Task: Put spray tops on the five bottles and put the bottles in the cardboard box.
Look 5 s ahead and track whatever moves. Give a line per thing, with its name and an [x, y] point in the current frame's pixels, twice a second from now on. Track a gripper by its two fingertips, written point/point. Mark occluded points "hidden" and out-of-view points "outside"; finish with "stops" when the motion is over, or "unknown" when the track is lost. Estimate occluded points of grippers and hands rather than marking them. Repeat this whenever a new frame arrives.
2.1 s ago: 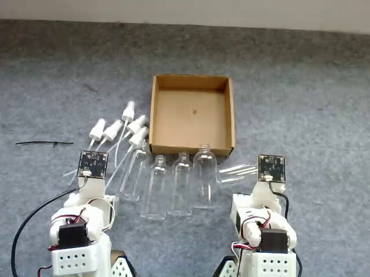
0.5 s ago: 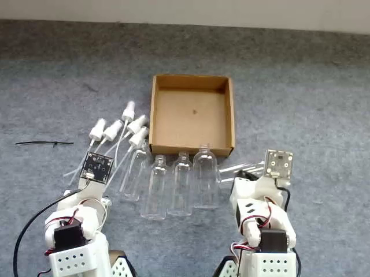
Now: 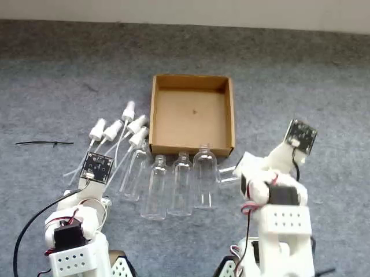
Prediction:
clear plastic bottle: [245, 173] [244, 174] [271, 177] hidden hidden hidden hidden hidden hidden hidden hidden
right gripper: [238, 164]/[254, 178] [236, 162]/[253, 182] [258, 166]/[281, 181] [287, 170]/[309, 176] [297, 172]/[320, 173] [295, 171]/[319, 171] [293, 171]/[318, 170] [291, 172]/[317, 171] [293, 168]/[318, 167] [295, 157]/[320, 157] [297, 146]/[323, 147]

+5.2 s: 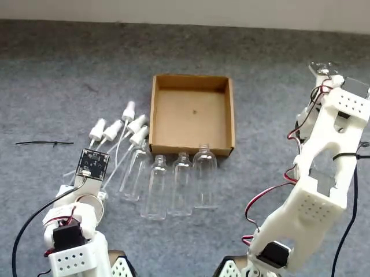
clear plastic bottle: hidden hidden hidden hidden hidden hidden hidden [243, 147] [220, 145] [199, 142] [196, 149]
white spray top: [91, 144] [91, 144] [91, 144] [91, 144] [91, 144] [91, 144] [91, 144] [80, 132] hidden [102, 72] [158, 72]
left gripper: [88, 182]/[94, 184] [88, 182]/[94, 184] [88, 182]/[94, 184] [63, 176]/[84, 177] [52, 159]/[82, 163] [63, 127]/[92, 137] [77, 120]/[103, 131] [77, 117]/[93, 122] [57, 81]/[69, 82] [96, 33]/[115, 34] [157, 27]/[177, 31]
right gripper: [298, 141]/[324, 143] [290, 162]/[316, 162] [289, 166]/[315, 164] [289, 152]/[316, 152] [280, 147]/[308, 145] [257, 152]/[286, 148] [252, 154]/[282, 149] [237, 151]/[267, 145] [204, 145]/[233, 134] [178, 134]/[206, 123] [175, 139]/[202, 126]

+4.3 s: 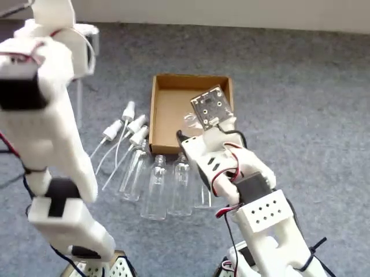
clear plastic bottle: [201, 138] [197, 146] [194, 154] [193, 155] [194, 155] [194, 155] [194, 155] [196, 145] [205, 133] [208, 123] [205, 116]
white spray top: [79, 72] [135, 72] [191, 72] [203, 73] [204, 75] [204, 74] [213, 71] [221, 83] [219, 85] [214, 85] [207, 87]
left gripper: [72, 36]/[90, 35] [133, 30]/[152, 32] [194, 24]/[215, 30] [209, 25]/[229, 32] [212, 28]/[231, 35] [216, 27]/[234, 33] [225, 25]/[242, 32] [231, 42]/[248, 49] [226, 45]/[244, 52] [215, 48]/[235, 56] [187, 68]/[219, 77]
right gripper: [179, 132]/[208, 122] [176, 137]/[203, 125] [173, 142]/[199, 128] [173, 143]/[198, 130] [173, 143]/[198, 131] [173, 144]/[198, 132] [173, 144]/[198, 132] [175, 134]/[202, 122] [182, 120]/[215, 106] [183, 111]/[219, 93] [182, 105]/[218, 87]

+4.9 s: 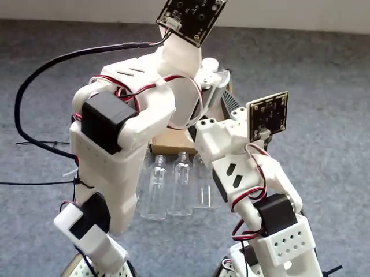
clear plastic bottle: [207, 118] [198, 107] [189, 96] [180, 84] [168, 72] [168, 83] [167, 78] [167, 73] [165, 70] [164, 70] [164, 77]
white spray top: [209, 89] [198, 80] [188, 71] [177, 62] [167, 54] [166, 66] [166, 61] [166, 56] [162, 53] [162, 53] [162, 60]
left gripper: [195, 61]/[228, 71] [155, 95]/[183, 102] [114, 129]/[138, 134] [74, 163]/[92, 165] [79, 171]/[97, 173] stops
right gripper: [183, 107]/[220, 89] [177, 95]/[210, 81] [171, 83]/[200, 73] [164, 71]/[190, 66] [153, 57]/[179, 53] [154, 69]/[176, 63] [153, 68]/[177, 62] [152, 68]/[178, 62] [150, 69]/[178, 61] [149, 66]/[176, 60] [150, 72]/[176, 66]

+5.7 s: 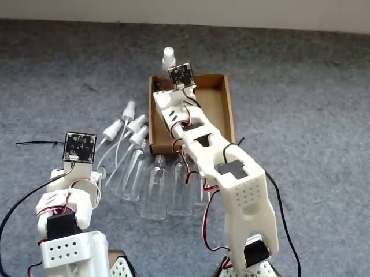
clear plastic bottle: [205, 175] [205, 175] [205, 175] [205, 175] [205, 175] [204, 174] [204, 177] hidden [300, 158] stops
left gripper: [79, 171]/[98, 173] [79, 171]/[98, 173] [79, 171]/[98, 173] [80, 174]/[99, 175] [80, 174]/[99, 175] [80, 174]/[99, 175] [80, 174]/[99, 175] [80, 173]/[98, 174] [65, 148]/[93, 153] [74, 113]/[104, 123] [89, 119]/[112, 130]
right gripper: [155, 80]/[182, 74] [153, 74]/[181, 68] [149, 60]/[177, 54] [166, 77]/[195, 72] [189, 126]/[218, 121] [192, 160]/[220, 155] [205, 165]/[229, 161] [264, 153]/[289, 149] [279, 159]/[304, 153] stops

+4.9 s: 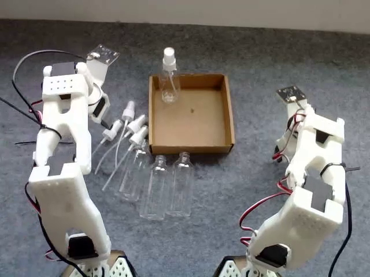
clear plastic bottle: [301, 160] [301, 160] [271, 152] [233, 143] [195, 133] [189, 136] stops
white spray top: [101, 143] [100, 143] [114, 114] [131, 77] [148, 40] [207, 35] [213, 47] [217, 53] [211, 46] [213, 39] [217, 44]
left gripper: [86, 117]/[110, 129] [103, 127]/[116, 136] [121, 95]/[137, 102] [139, 52]/[162, 57] [157, 9]/[186, 13] [213, 7]/[238, 16] [220, 23]/[242, 33] [227, 27]/[250, 39] [218, 21]/[242, 31] [221, 12]/[246, 22] [225, 18]/[249, 28]
right gripper: [279, 161]/[305, 156] [280, 160]/[306, 156] [250, 150]/[276, 144] [213, 139]/[239, 130] [176, 128]/[201, 115] [171, 127]/[197, 115] [171, 127]/[197, 114] [171, 126]/[198, 113] [171, 123]/[202, 111] stops

